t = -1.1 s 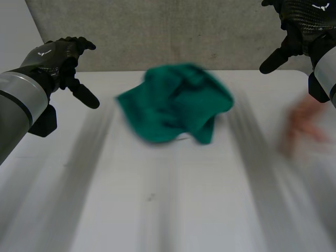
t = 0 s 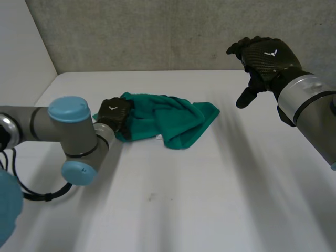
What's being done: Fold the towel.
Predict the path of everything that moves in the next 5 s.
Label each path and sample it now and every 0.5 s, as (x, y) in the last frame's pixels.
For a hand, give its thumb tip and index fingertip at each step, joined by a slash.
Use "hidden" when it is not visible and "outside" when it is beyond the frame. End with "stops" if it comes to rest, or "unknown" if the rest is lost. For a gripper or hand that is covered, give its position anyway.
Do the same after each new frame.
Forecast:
green towel: (160, 119) (138, 102) (124, 96) (132, 112) (159, 135) (167, 147) (165, 149) (165, 149) (167, 146) (170, 81) (167, 89)
left robot hand: (128, 137)/(132, 104) (115, 84)/(121, 60) (108, 48)/(112, 28) (107, 61)/(105, 42) (103, 110)/(101, 96) (99, 143)/(101, 115) (106, 154)/(111, 119) (126, 152)/(134, 136) (107, 133)/(113, 117) outside (87, 142)/(88, 123)
right robot hand: (239, 104)/(228, 51) (235, 114)/(227, 66) (205, 141)/(201, 94) (184, 161)/(182, 121) (235, 131)/(227, 109) (250, 128)/(240, 113) (245, 136)/(235, 121) (246, 137)/(235, 123) (253, 149)/(244, 138) outside (244, 140)/(232, 117)

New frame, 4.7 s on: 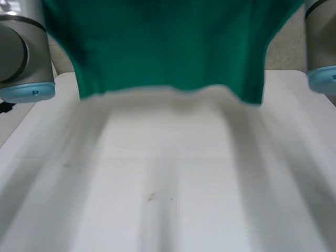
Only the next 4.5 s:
green towel: (171, 37) (165, 123) (164, 134) (164, 141) (172, 141) (184, 119) (184, 39) (171, 92) (182, 159) (184, 145)
left robot hand: outside (87, 142)/(88, 123) (91, 159)/(103, 129) (97, 164)/(113, 135) (83, 162)/(93, 144) (47, 142)/(55, 125) (32, 43)/(36, 36) (70, 108)/(71, 98) (51, 178)/(56, 164) (83, 134)/(84, 122)
right robot hand: outside (244, 140)/(232, 117) (243, 151)/(231, 129) (243, 158)/(231, 137) (264, 158)/(251, 138) (298, 160)/(281, 140) outside (270, 107)/(261, 82) (292, 184)/(276, 168) (265, 126)/(255, 111)

